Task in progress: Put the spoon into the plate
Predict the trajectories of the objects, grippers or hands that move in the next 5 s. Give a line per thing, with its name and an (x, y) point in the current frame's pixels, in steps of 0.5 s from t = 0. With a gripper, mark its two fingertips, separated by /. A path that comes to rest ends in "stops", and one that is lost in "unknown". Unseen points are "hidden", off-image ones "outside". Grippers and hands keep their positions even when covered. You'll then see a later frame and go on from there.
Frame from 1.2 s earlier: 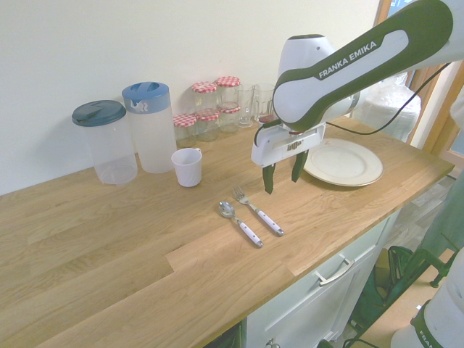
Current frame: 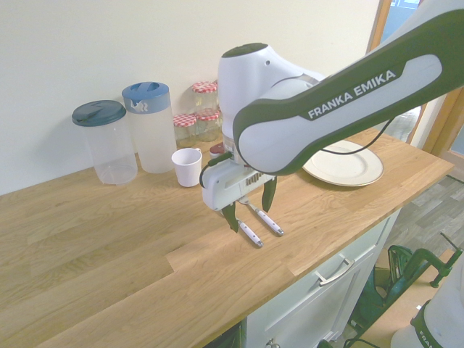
white-handled spoon: (240, 224) (240, 224) (240, 224) (238, 226) (239, 212) (243, 183) (263, 164) (306, 158) (331, 156) (332, 159) (332, 162)
robot gripper: (236, 232)/(266, 212) (230, 248)/(259, 228) (232, 250)/(255, 234) (236, 247)/(250, 237) (242, 229)/(251, 223) (248, 199)/(256, 195) (269, 178)/(275, 175) (311, 171)/(317, 168) (335, 167)/(342, 165) (333, 168)/(341, 165) (331, 168)/(341, 166)

